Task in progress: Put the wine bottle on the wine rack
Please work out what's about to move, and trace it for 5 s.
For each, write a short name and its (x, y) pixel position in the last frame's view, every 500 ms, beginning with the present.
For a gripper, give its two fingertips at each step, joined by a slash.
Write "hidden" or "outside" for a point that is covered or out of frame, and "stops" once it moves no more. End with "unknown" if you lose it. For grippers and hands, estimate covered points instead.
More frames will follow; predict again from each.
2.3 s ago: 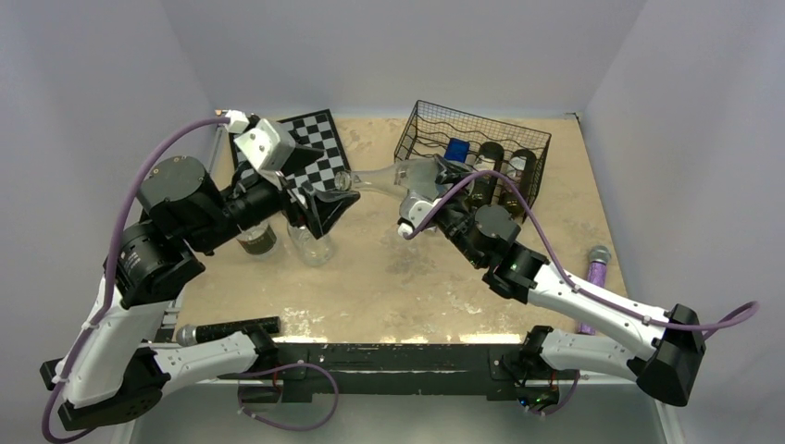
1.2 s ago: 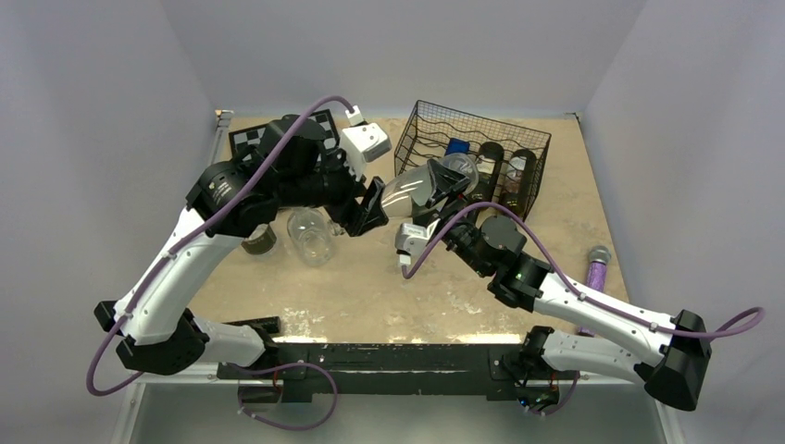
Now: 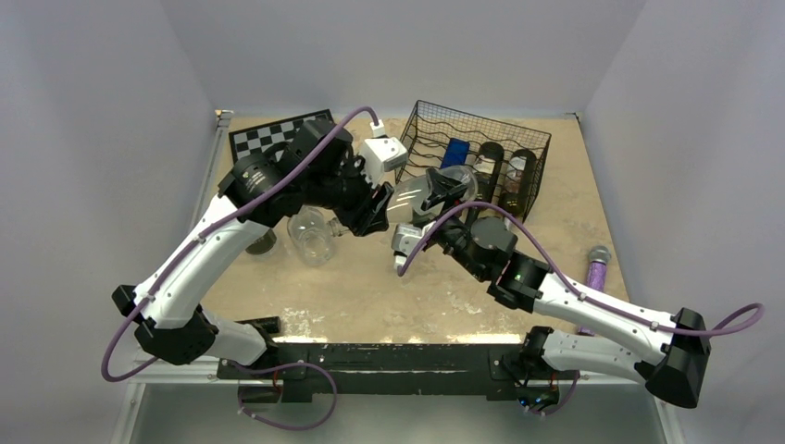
slender clear wine bottle: (426, 193) (427, 197) (428, 200) (427, 202) (426, 205) (418, 206) (407, 206) (396, 206) (392, 205) (396, 199) (403, 194)
robot's left gripper: (375, 209)/(387, 226) (369, 206)/(384, 229) (371, 213)/(381, 229) (373, 215)/(383, 231) (368, 219)/(379, 235) (367, 220)/(379, 235) (372, 229)/(383, 245) (346, 218)/(358, 233) (345, 217)/(359, 230) (349, 228)/(363, 237) (364, 220)/(379, 229)
robot's right gripper: (415, 201)/(427, 170) (418, 205)/(429, 172) (418, 210)/(428, 177) (420, 214)/(429, 181) (416, 218)/(424, 185) (415, 221)/(427, 185) (420, 238)/(431, 200) (410, 242)/(416, 202) (409, 227)/(430, 187) (451, 195)/(487, 188) (468, 209)/(504, 206)

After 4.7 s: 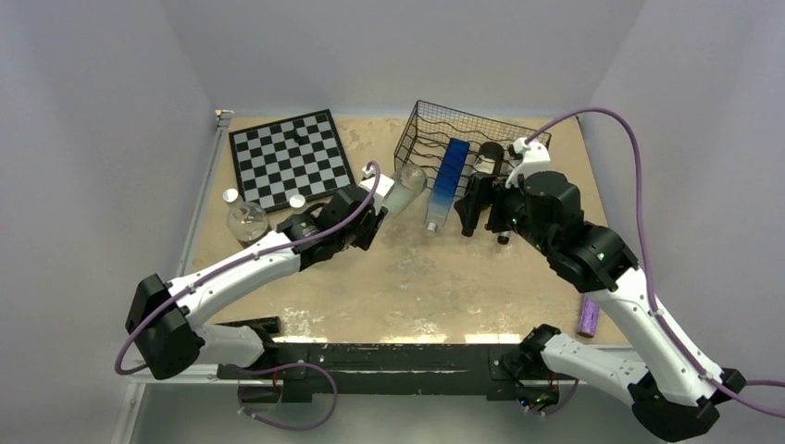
slender clear wine bottle: (400, 195) (406, 194) (411, 191) (415, 184) (419, 173) (419, 165) stops
robot's left gripper: (357, 221)/(372, 230) (365, 221)/(380, 230) (370, 223)/(385, 231) (377, 216)/(391, 223) (389, 207)/(403, 212) (395, 196)/(410, 199) (402, 184)/(417, 185) (404, 168)/(431, 170) (390, 156)/(424, 160) (335, 139)/(375, 147) (261, 175)/(303, 178)
robot's right gripper: (457, 203)/(493, 199) (471, 213)/(507, 210) (470, 214)/(506, 210) (472, 218)/(508, 215) (477, 221)/(513, 217) (479, 222)/(516, 219) (480, 224)/(518, 220) (478, 225)/(516, 222) (478, 222)/(516, 218) (452, 220)/(487, 208) (439, 217)/(472, 207)

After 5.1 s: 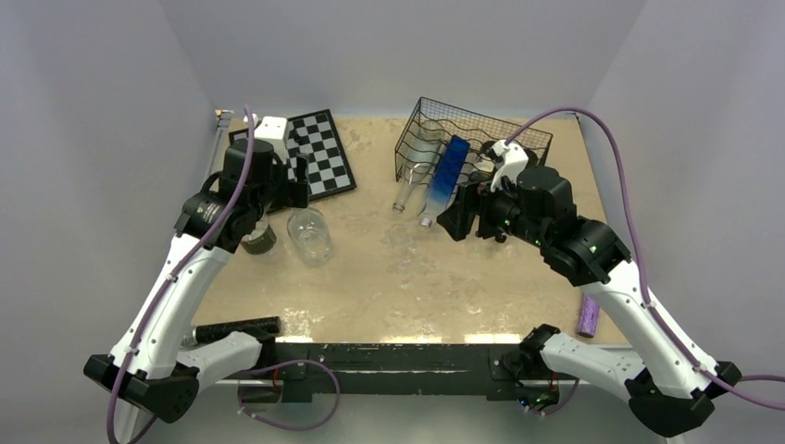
wide clear glass bottle: (309, 234) (309, 234) (309, 234) (327, 241) (355, 252) (374, 256) (387, 256) (389, 259) (385, 263) (386, 265) (397, 261)
robot's left gripper: (263, 183)/(304, 187) (282, 202)/(314, 209) (294, 210)/(312, 216) (299, 209)/(313, 214) (326, 219)/(338, 225) (370, 227)/(382, 230) (369, 230)/(380, 232) (361, 243)/(372, 247) (354, 259)/(364, 264) (346, 292)/(356, 296) (363, 292)/(373, 297)
robot's right gripper: (439, 218)/(472, 208) (439, 223)/(472, 215) (440, 223)/(473, 215) (442, 224)/(476, 216) (442, 224)/(476, 217) (447, 226)/(481, 219) (433, 248)/(462, 233) (406, 276)/(430, 261) (398, 286)/(423, 271) (402, 284)/(429, 271) (412, 266)/(442, 254)

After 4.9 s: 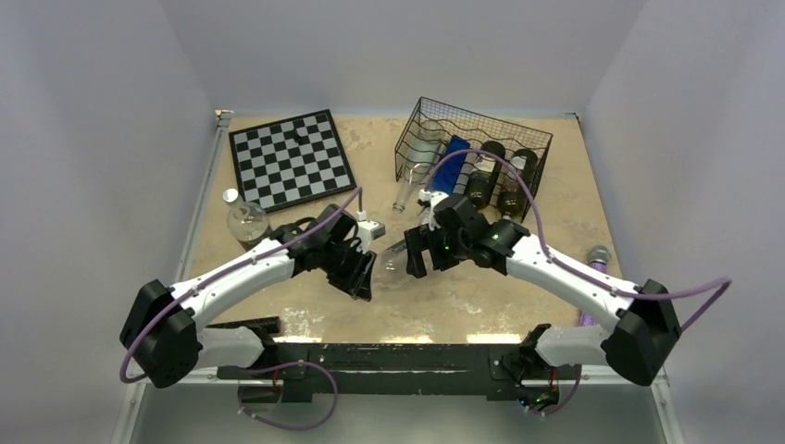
wide clear glass bottle: (395, 262) (406, 256) (411, 250) (413, 246) (412, 244) (385, 243) (377, 237) (386, 205) (418, 152) (432, 117) (430, 121)
robot's left gripper: (360, 292)/(370, 297) (366, 293)/(376, 301) (370, 280)/(380, 289) (367, 268)/(384, 282) (372, 273)/(381, 281) (346, 275)/(356, 283) (341, 270)/(352, 277) (349, 241)/(360, 249) (387, 186)/(399, 192) (411, 149)/(422, 153) (408, 152)/(419, 156)
robot's right gripper: (409, 270)/(438, 258) (423, 260)/(456, 250) (432, 256)/(466, 247) (434, 256)/(469, 247) (436, 258)/(471, 249) (438, 254)/(472, 245) (439, 252)/(475, 243) (445, 247)/(481, 239) (457, 247)/(494, 241) (472, 257)/(509, 252) (475, 265)/(512, 264)

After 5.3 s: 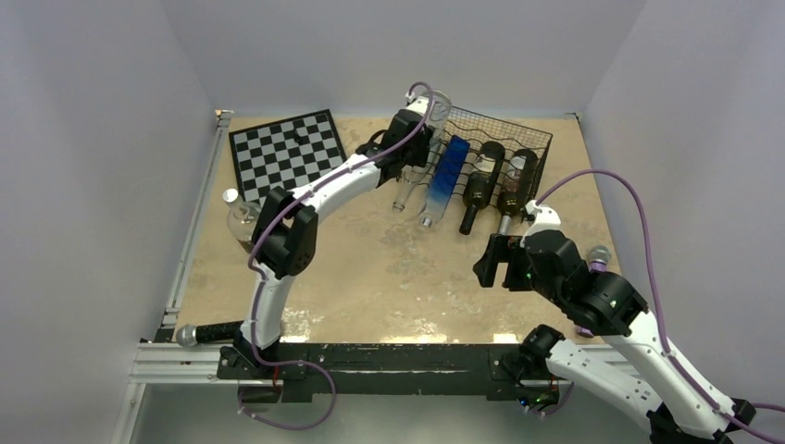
clear bottle with dark label: (249, 226) (249, 226) (249, 226) (249, 226) (249, 226) (249, 226) (262, 224) (328, 231) (385, 240) (403, 249) (407, 256)
robot's left gripper: (406, 147)/(423, 152) (398, 123)/(431, 134) (302, 115)/(347, 121) (209, 194)/(251, 184) (232, 211)/(253, 204) (226, 210)/(252, 202) (239, 204)/(253, 200) (313, 199)/(326, 199) (360, 218)/(372, 216) (372, 226)/(382, 224) (370, 242)/(380, 244)
robot's right gripper: (475, 266)/(512, 266) (474, 266)/(511, 267) (468, 258)/(505, 258) (457, 247)/(494, 245) (459, 247)/(496, 244) (460, 246)/(498, 244) (462, 246)/(499, 244) (463, 245)/(500, 244) (464, 248)/(501, 247) (461, 249)/(498, 248) (455, 249)/(491, 247)

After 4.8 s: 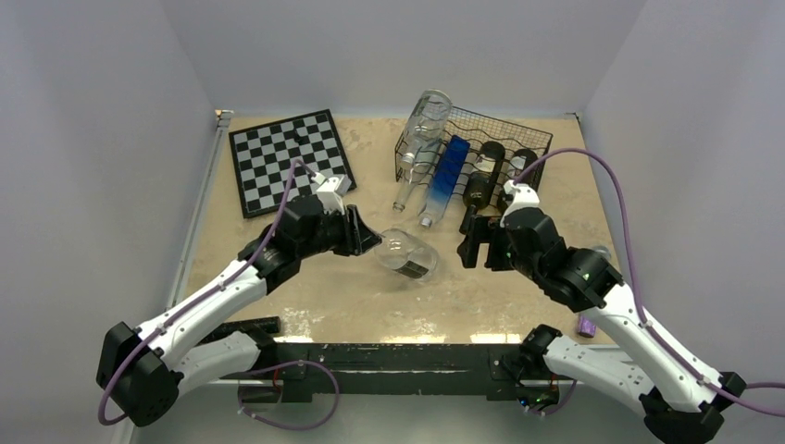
clear bottle with dark label: (406, 254) (410, 260) (420, 269) (422, 265) (423, 258) (424, 256) (428, 254) (415, 264) (413, 248) (446, 186) (465, 124)
robot's left gripper: (370, 238)/(380, 240) (375, 249)/(384, 254) (374, 282)/(382, 289) (374, 296)/(383, 304) (375, 293)/(384, 302) (379, 282)/(393, 297) (391, 279)/(398, 288) (378, 284)/(386, 294) (369, 270)/(377, 281) (403, 215)/(414, 225) (439, 153)/(452, 158)
robot's right gripper: (460, 248)/(496, 247) (448, 253)/(484, 250) (444, 255)/(480, 252) (446, 256)/(481, 253) (448, 256)/(484, 253) (449, 258)/(485, 254) (450, 258)/(486, 254) (451, 258)/(487, 254) (463, 246)/(501, 244) (487, 241)/(526, 242) (501, 247)/(540, 250)

